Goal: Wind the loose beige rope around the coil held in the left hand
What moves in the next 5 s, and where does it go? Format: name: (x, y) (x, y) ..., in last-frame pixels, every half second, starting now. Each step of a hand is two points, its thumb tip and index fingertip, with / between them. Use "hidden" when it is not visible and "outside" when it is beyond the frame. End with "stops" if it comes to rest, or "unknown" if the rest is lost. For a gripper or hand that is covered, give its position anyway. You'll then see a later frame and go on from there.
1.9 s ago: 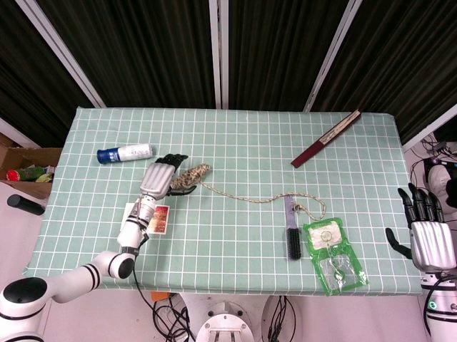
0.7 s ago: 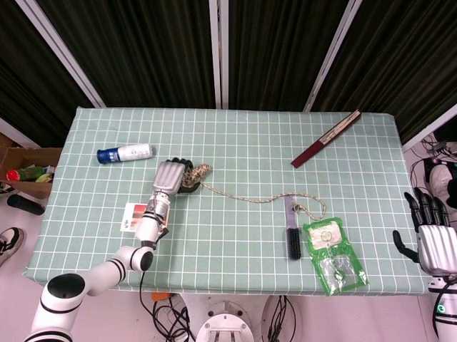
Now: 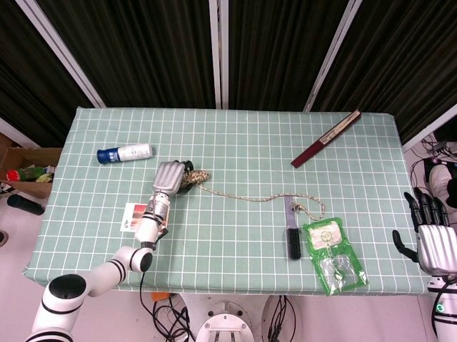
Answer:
beige rope coil with loose end: (236, 192) (233, 189) (236, 191) (231, 189) (230, 189) (230, 189) (230, 189) (229, 189) (228, 188) (225, 185) (228, 184)
left robot hand: (193, 182)/(192, 167) (199, 181)/(199, 165) (203, 186)/(205, 169) (201, 185)/(200, 168) (201, 186)/(200, 169) (202, 185)/(202, 170) (202, 185)/(201, 169) (201, 185)/(200, 169) (201, 184)/(199, 168) (202, 180)/(200, 164) (216, 181)/(216, 161)
right robot hand: (394, 231)/(406, 193) (390, 229)/(399, 190) (358, 221)/(361, 183) (312, 213)/(310, 186) (301, 214)/(299, 195) (299, 212)/(298, 199) (298, 210)/(298, 201) (298, 209)/(299, 202) (298, 209)/(298, 201) (294, 207)/(294, 200) (266, 193)/(263, 180)

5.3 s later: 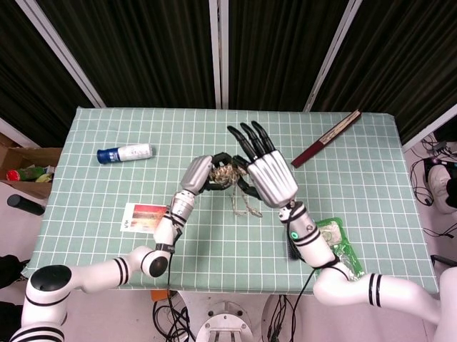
beige rope coil with loose end: (233, 184) (238, 185) (239, 183) (222, 160) (197, 139) (181, 138) (172, 141) (189, 157) (213, 177) (220, 191) (220, 192)
left robot hand: (230, 184)/(231, 160) (250, 204)/(254, 185) (245, 202)/(249, 181) (215, 173)/(213, 150) (174, 147)/(168, 123) (153, 142)/(145, 116) (146, 137)/(135, 114) (172, 157)/(167, 132) (214, 189)/(212, 165) (224, 208)/(224, 184) (217, 211)/(226, 182)
right robot hand: (239, 180)/(234, 162) (225, 135)/(223, 124) (255, 118)/(256, 106) (293, 123)/(295, 113) (311, 138)/(313, 131) (307, 160)/(309, 153) (290, 182)/(291, 175) (260, 193)/(258, 185) (217, 175)/(213, 165) (201, 148)/(199, 140) (226, 136)/(226, 129)

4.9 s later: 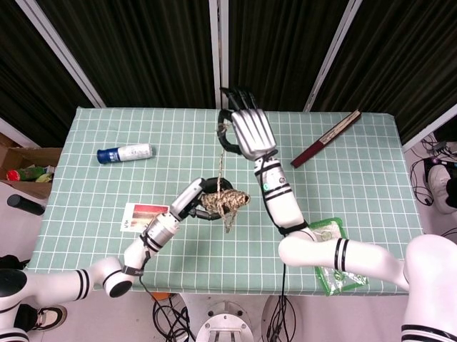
beige rope coil with loose end: (224, 196) (205, 177) (184, 149) (181, 148) (181, 149) (188, 153) (191, 161) (198, 167) (202, 183) (212, 197) (207, 188)
left robot hand: (221, 215)/(231, 187) (199, 195)/(205, 162) (170, 167)/(166, 135) (163, 162)/(156, 131) (164, 159)/(156, 130) (178, 165)/(174, 137) (194, 174)/(190, 148) (199, 185)/(196, 159) (208, 198)/(206, 171) (210, 215)/(219, 185) (202, 206)/(211, 174)
right robot hand: (221, 135)/(221, 127) (249, 143)/(250, 135) (261, 159)/(261, 152) (270, 168)/(269, 162) (270, 175)/(270, 168) (248, 181)/(247, 174) (203, 185)/(200, 177) (171, 167)/(168, 159) (174, 139)/(173, 131) (191, 143)/(190, 135) (209, 151)/(209, 144)

